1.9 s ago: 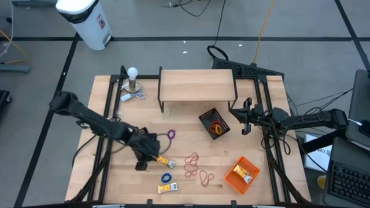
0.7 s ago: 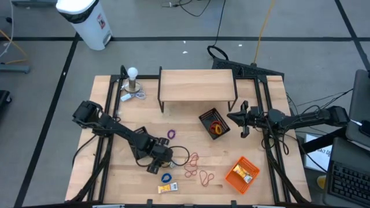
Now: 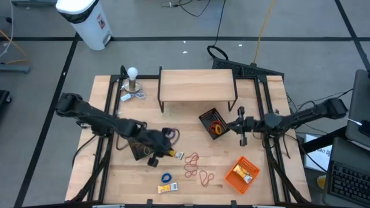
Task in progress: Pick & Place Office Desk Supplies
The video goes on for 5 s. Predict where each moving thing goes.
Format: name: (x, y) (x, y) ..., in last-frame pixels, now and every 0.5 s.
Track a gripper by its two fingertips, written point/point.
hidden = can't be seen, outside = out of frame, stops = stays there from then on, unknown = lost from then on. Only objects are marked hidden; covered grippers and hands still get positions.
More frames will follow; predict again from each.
yellow and white packet: (175, 154) (175, 143) (176, 140) (180, 142) (184, 142) (186, 143) (186, 143) (186, 143) (187, 147) (208, 150) (227, 164)
robot's left gripper: (174, 152)/(173, 155) (174, 144)/(173, 147) (175, 141)/(174, 143) (177, 142)/(177, 145) (182, 142)/(182, 145) (183, 143)/(182, 145) (183, 142)/(182, 144) (183, 142)/(182, 145) (170, 135)/(165, 147) (158, 133)/(157, 134) (160, 130)/(160, 131)
robot's right gripper: (225, 123)/(225, 123) (206, 135)/(207, 129) (195, 147)/(194, 135) (187, 146)/(185, 134) (187, 145)/(185, 134) (189, 144)/(187, 138) (189, 143)/(188, 139) (188, 144)/(187, 141) (189, 145)/(188, 142) (215, 148)/(215, 145) (233, 163)/(232, 161)

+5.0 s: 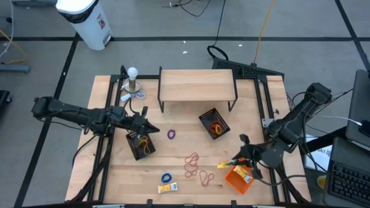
yellow and white packet: (227, 164) (243, 179) (245, 181) hidden hidden hidden (236, 180) stops
robot's left gripper: (160, 130)/(160, 131) (160, 131)/(160, 133) (160, 132)/(160, 133) (160, 132)/(160, 133) (160, 132)/(160, 133) (160, 132)/(160, 133) (160, 130)/(160, 131) (152, 118)/(152, 118) (152, 113)/(152, 113) stops
robot's right gripper: (233, 163)/(232, 161) (247, 175)/(247, 173) (247, 181)/(248, 179) (240, 177)/(241, 175) (236, 179)/(237, 174) (233, 166)/(233, 161) (232, 131)/(232, 130) (236, 124)/(236, 124) (239, 117)/(239, 117) (238, 117)/(238, 117) (236, 117)/(236, 117)

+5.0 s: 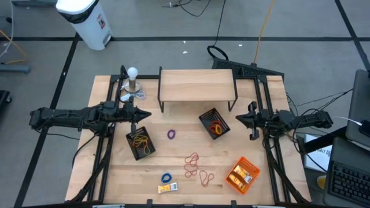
red rubber band: (192, 159) (192, 159) (192, 159) (192, 159) (192, 159) (192, 159) (192, 159) (193, 159) (186, 154) (174, 147) (156, 142)
robot's left gripper: (151, 113)/(151, 114) (153, 116)/(153, 116) (153, 113)/(154, 113) (163, 123)/(163, 123) (185, 141)/(184, 145) (193, 149)/(191, 156) (189, 152)/(187, 158) (187, 152)/(187, 154) (189, 151)/(189, 151) (180, 145)/(180, 145) (149, 129)/(149, 129)

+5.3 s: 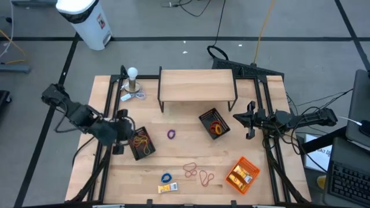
robot's left gripper: (138, 134)/(138, 134) (135, 137)/(135, 137) (133, 138)/(133, 138) (134, 139)/(135, 140) (144, 135)/(143, 141) (136, 121)/(136, 121) (138, 122)/(138, 122) (141, 125)/(141, 125) (144, 124)/(144, 124) (161, 131)/(162, 135) (170, 134)/(171, 142)

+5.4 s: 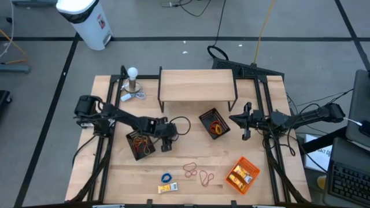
purple hair tie: hidden hidden (181, 136) (186, 138) (191, 137) (193, 137) (194, 135) (195, 134) (195, 135) (200, 132) (215, 124)
robot's left gripper: (172, 134)/(172, 142) (174, 139)/(174, 139) (179, 137)/(179, 138) (185, 137)/(185, 138) (190, 138)/(190, 138) (192, 138)/(192, 138) (193, 135)/(193, 135) (193, 133)/(193, 134) (181, 131)/(179, 136) (154, 121)/(154, 122) (153, 117)/(153, 117)
robot's right gripper: (229, 118)/(229, 117) (229, 118)/(229, 118) (230, 125)/(230, 124) (216, 133)/(216, 127) (205, 137)/(205, 126) (196, 140)/(194, 128) (195, 139)/(194, 130) (194, 132)/(194, 131) (195, 133)/(195, 133) (201, 131)/(201, 131) (219, 122)/(219, 122)

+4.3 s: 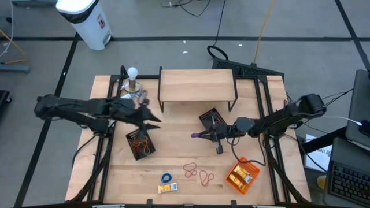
purple hair tie: (195, 135) (208, 128) (226, 118) (229, 117) (230, 115) (224, 115) (214, 124) stops
robot's left gripper: (162, 122)/(161, 127) (152, 117)/(152, 117) (152, 116)/(152, 116) (152, 116)/(152, 116) (152, 116)/(152, 116) (152, 115)/(152, 116) (152, 115)/(152, 116) (152, 115)/(152, 116) (152, 115)/(152, 116) (152, 116)/(152, 116) (152, 119)/(152, 120)
robot's right gripper: (197, 134)/(197, 134) (211, 127)/(211, 127) (232, 116)/(232, 116) (239, 110)/(239, 109) (236, 114)/(236, 114) (225, 113)/(225, 113) (215, 123)/(215, 123) (214, 126)/(214, 125) (212, 125)/(215, 118) (226, 112)/(226, 112) (229, 120)/(229, 120)

